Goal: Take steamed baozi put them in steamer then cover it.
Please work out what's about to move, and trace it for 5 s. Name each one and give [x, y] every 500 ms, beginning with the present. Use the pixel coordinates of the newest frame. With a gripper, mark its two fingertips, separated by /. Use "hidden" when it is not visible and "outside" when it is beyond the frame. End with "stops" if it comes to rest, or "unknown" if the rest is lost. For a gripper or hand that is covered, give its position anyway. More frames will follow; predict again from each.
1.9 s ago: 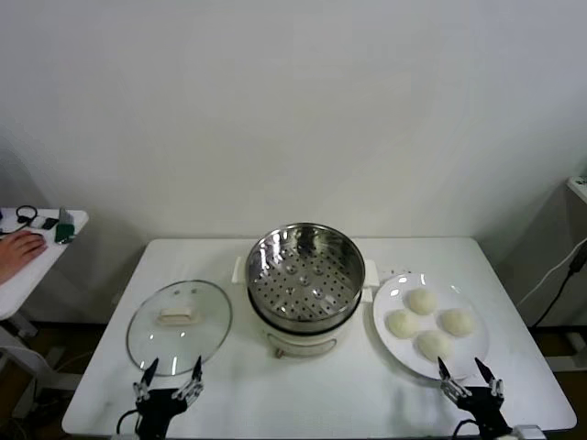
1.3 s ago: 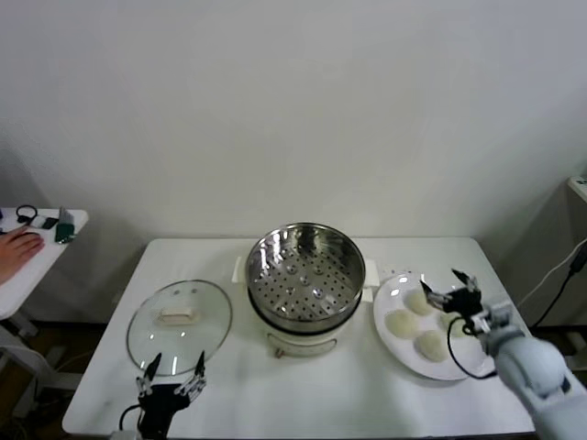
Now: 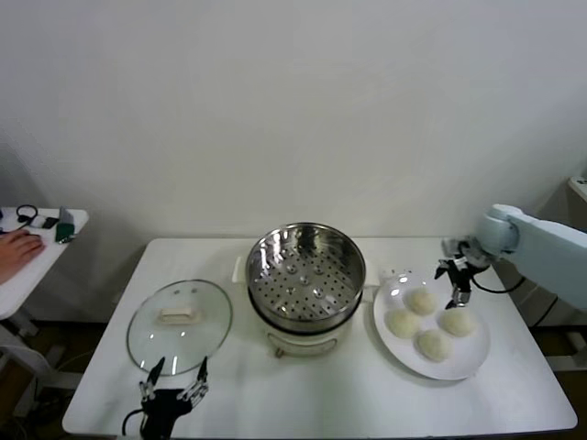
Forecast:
white baozi: [421, 301] [421, 301] [419, 299] [396, 236] [348, 236] [312, 249] [304, 257] stops
robot's right gripper: [432, 285]/[440, 315] [420, 290]/[427, 319] [421, 286]/[426, 309] [383, 216]/[396, 240] [312, 233]/[338, 250] [293, 247]/[319, 255] [285, 251]/[314, 259] [298, 230]/[330, 244] [392, 242]/[412, 275] [416, 302]/[425, 337] [407, 310]/[412, 343]

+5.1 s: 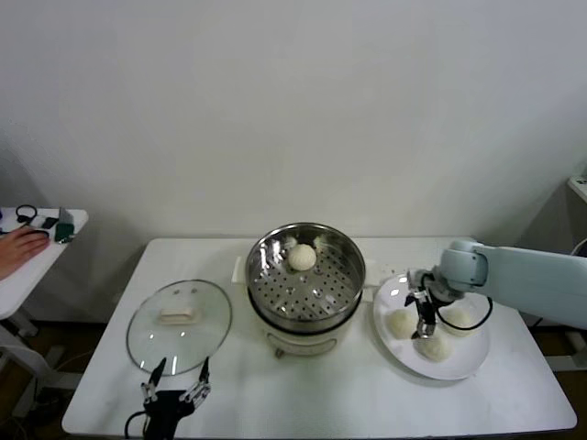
white baozi: [402, 323] [400, 321] [412, 285] [364, 269] [301, 259] [280, 271] [276, 278] stops
robot's right gripper: [404, 310]/[409, 343] [401, 312]/[404, 337] [412, 271]/[417, 296] [349, 216]/[354, 244] [286, 246]/[293, 273] [271, 265]/[277, 290] [273, 254]/[281, 287] [375, 242]/[387, 276] [432, 308]/[445, 345] [435, 327]/[445, 363] [434, 333]/[442, 365]

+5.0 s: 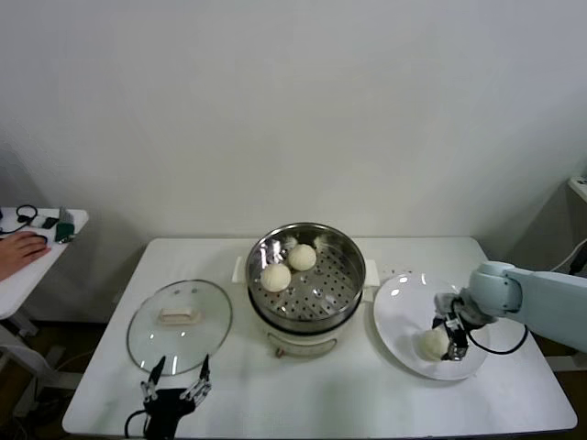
white baozi: [435, 344] [436, 335] [412, 256] [339, 259] [311, 300] [304, 304] stops
white baozi: hidden hidden [458, 322] [458, 322] [458, 322] [458, 322] [458, 322] [458, 322] [458, 322] [457, 322] [447, 305]
robot's left gripper: [167, 362]/[208, 360] [166, 364]/[208, 362] [168, 364]/[209, 362] [165, 366]/[206, 364] [162, 368]/[205, 366] [162, 369]/[204, 367] [163, 367]/[205, 365] [163, 365]/[205, 363] [163, 370]/[205, 367] stops
robot's right gripper: [434, 333]/[442, 365] [434, 318]/[444, 347] [395, 238]/[416, 264] [317, 258]/[348, 273] [290, 296]/[322, 302] [280, 301]/[316, 305] [323, 254]/[358, 270] [432, 256]/[454, 289] [462, 297]/[478, 331] [458, 309]/[471, 342] [454, 314]/[466, 345]

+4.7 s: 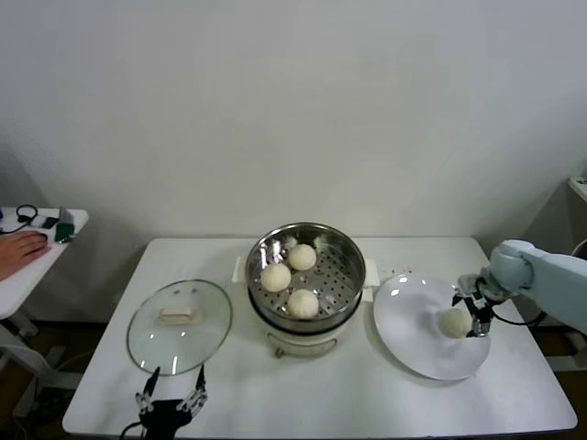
white baozi: [456, 323] [441, 294] [425, 265] [371, 244] [336, 260] [331, 275] stops
robot's left gripper: [161, 373]/[203, 370] [162, 373]/[204, 370] [164, 369]/[207, 366] [166, 363]/[208, 361] [160, 363]/[203, 361] [161, 364]/[203, 361] [160, 362]/[203, 360] [160, 353]/[203, 351] [163, 330]/[205, 331] [161, 315]/[204, 321] [148, 314]/[190, 328]
robot's right gripper: [454, 311]/[466, 343] [454, 310]/[465, 338] [434, 270]/[444, 297] [358, 227]/[368, 257] [327, 255]/[337, 283] [327, 266]/[338, 293] [324, 246]/[334, 279] [330, 194]/[319, 228] [377, 190]/[351, 216] [447, 248]/[413, 259] [475, 317]/[438, 319]

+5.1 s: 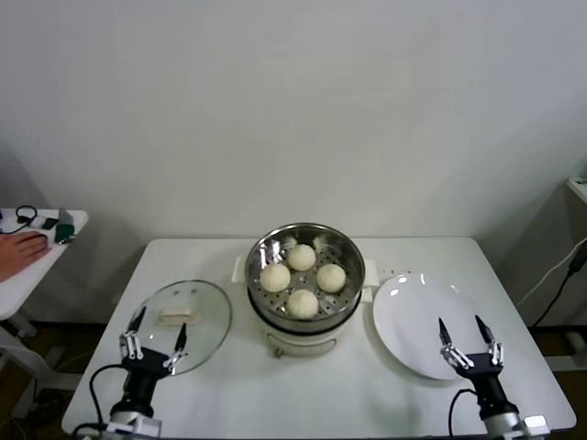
glass lid with cream handle: [179, 327] [179, 327] [179, 327] [178, 327] [177, 327] [170, 316] [155, 286] [200, 264] [261, 262] [297, 264] [310, 267]
robot's left gripper: [145, 313]/[184, 328] [156, 309]/[177, 327] [163, 305]/[174, 324] [165, 298]/[172, 316] [167, 303]/[169, 311] [164, 302]/[165, 304] [132, 269]/[133, 271] [172, 235]/[173, 238] [244, 237]/[245, 240] [291, 235]/[292, 237] [299, 239]/[299, 241]
robot's right gripper: [475, 326]/[437, 327] [470, 354]/[432, 352] [471, 365]/[433, 361] [473, 369]/[434, 364] [472, 369]/[433, 364] [476, 366]/[437, 361] [478, 365]/[438, 360] [479, 361]/[439, 356] [482, 357]/[442, 353] [487, 361]/[447, 355] [489, 363]/[449, 357]

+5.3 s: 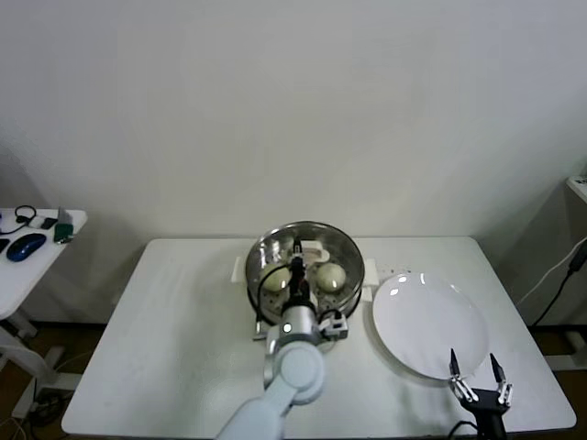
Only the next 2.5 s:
robot's left gripper: [295, 242]/[296, 244] [294, 247]/[294, 249] [291, 243]/[292, 251] [295, 236]/[303, 260] [246, 243]/[272, 268] [176, 275]/[217, 284]

